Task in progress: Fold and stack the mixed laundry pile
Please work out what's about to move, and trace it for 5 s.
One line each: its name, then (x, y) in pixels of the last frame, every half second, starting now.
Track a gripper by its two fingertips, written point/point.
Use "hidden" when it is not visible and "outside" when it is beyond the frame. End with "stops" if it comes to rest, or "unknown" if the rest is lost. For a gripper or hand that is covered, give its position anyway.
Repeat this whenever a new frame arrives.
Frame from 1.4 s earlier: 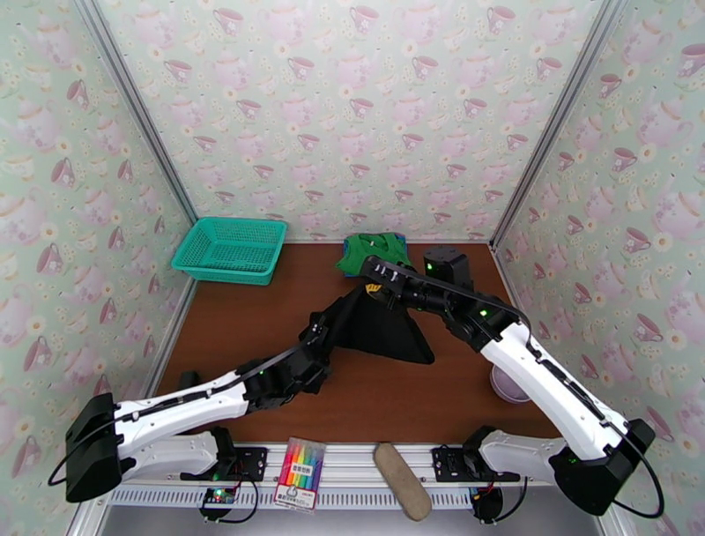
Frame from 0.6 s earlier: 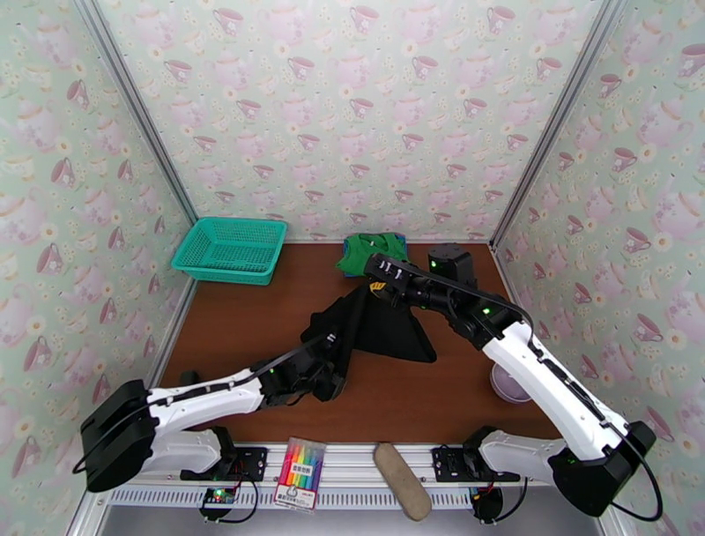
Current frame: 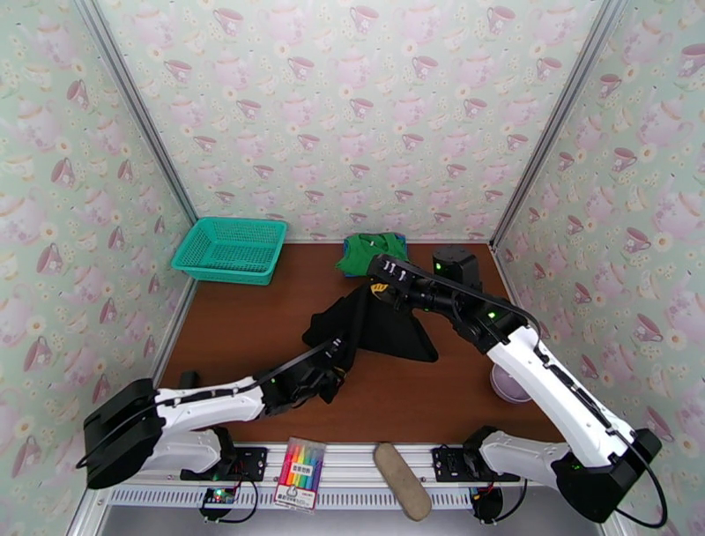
black shirt: (369, 329) (361, 307) (352, 285) (346, 282) (344, 305) (343, 329) (343, 342) (345, 340) stops
left gripper: (342, 377)/(336, 383) (320, 324)/(316, 329) (299, 271)/(295, 275) (288, 253)/(285, 256) (293, 286)/(289, 289) (297, 320)/(293, 322) (304, 334)/(299, 336) (314, 320)/(309, 322) (324, 306)/(319, 308) (306, 322)/(297, 322) (294, 344)/(280, 341)
right gripper: (372, 287)/(374, 290) (382, 266)/(383, 269) (391, 244)/(392, 248) (396, 246)/(397, 251) (393, 283)/(394, 288) (390, 319)/(391, 325) (390, 337)/(391, 345) (393, 328)/(394, 339) (396, 319)/(396, 333) (400, 324)/(399, 338) (398, 332)/(396, 347)

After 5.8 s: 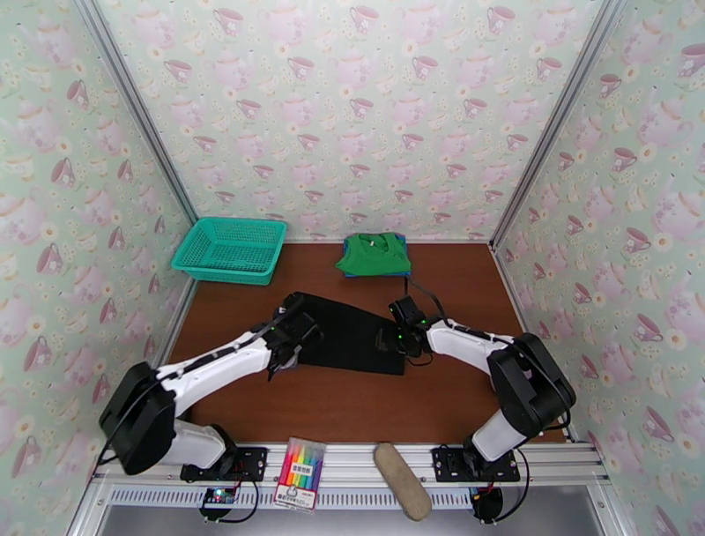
black shirt: (339, 335) (339, 335) (336, 332) (365, 324) (388, 318) (383, 316) (372, 316) (367, 320) (366, 321) stops
left gripper: (293, 365)/(279, 363) (288, 362)/(276, 362) (286, 359)/(277, 360) (310, 355)/(301, 357) (337, 345)/(330, 346) (344, 339)/(337, 339) (342, 337)/(335, 337) (341, 337)/(334, 337) (329, 333)/(320, 333) (311, 336)/(300, 336) (307, 345)/(297, 344)
right gripper: (381, 332)/(378, 347) (382, 334)/(380, 350) (381, 336)/(380, 346) (407, 324)/(409, 330) (423, 305)/(426, 310) (406, 297)/(409, 303) (381, 298)/(384, 303) (356, 307)/(361, 311) (348, 300)/(362, 304) (353, 322)/(370, 325) (358, 341)/(375, 344)

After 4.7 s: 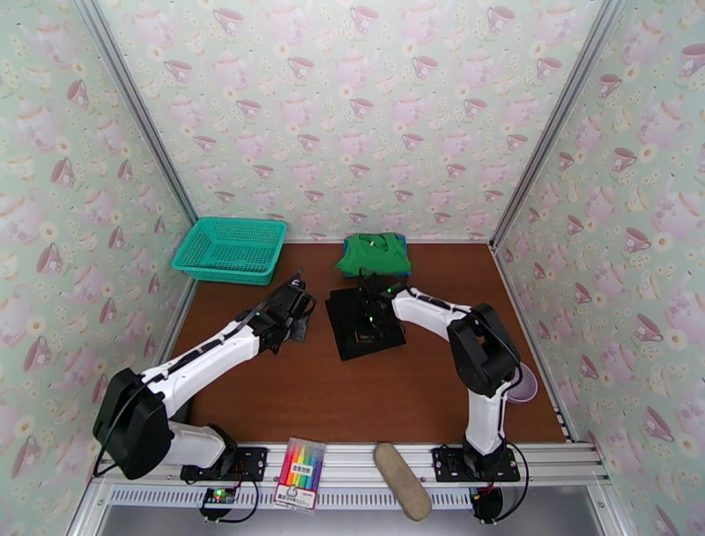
black shirt: (365, 323) (365, 326) (366, 326) (371, 334) (376, 341) (377, 341) (378, 341) (380, 343) (379, 344) (373, 293) (372, 247)
left gripper: (303, 339)/(292, 337) (310, 350)/(300, 349) (339, 335)/(333, 335) (347, 316)/(339, 319) (355, 297)/(346, 302) (356, 334)/(355, 352) (368, 329)/(368, 346) (372, 326)/(371, 339) (365, 333)/(362, 342) (362, 280)/(360, 288) (361, 238)/(360, 245)
right gripper: (357, 335)/(373, 339) (358, 344)/(376, 347) (387, 310)/(387, 323) (387, 315)/(387, 330) (388, 321)/(388, 336) (384, 313)/(391, 326) (384, 318)/(391, 331) (390, 328)/(394, 339) (392, 334)/(394, 341) (391, 292)/(392, 300) (386, 246)/(388, 254)

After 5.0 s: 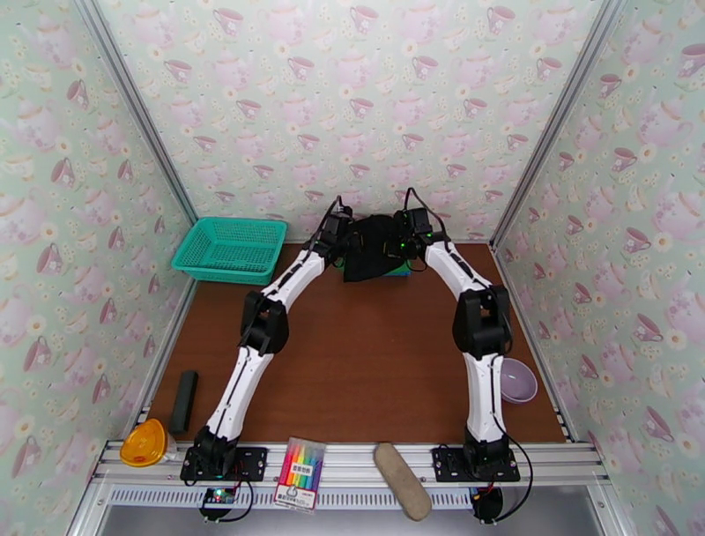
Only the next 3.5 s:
left gripper: (361, 238)/(360, 245) (364, 237)/(363, 243) (367, 230)/(366, 238) (371, 229)/(369, 244) (351, 225)/(338, 235) (314, 228)/(282, 232) (292, 259)/(255, 264) (269, 290)/(229, 295)
right gripper: (386, 246)/(388, 254) (387, 245)/(389, 253) (386, 244)/(389, 252) (385, 248)/(387, 258) (396, 246)/(396, 259) (418, 257)/(422, 270) (423, 276)/(437, 285) (429, 295)/(453, 300)

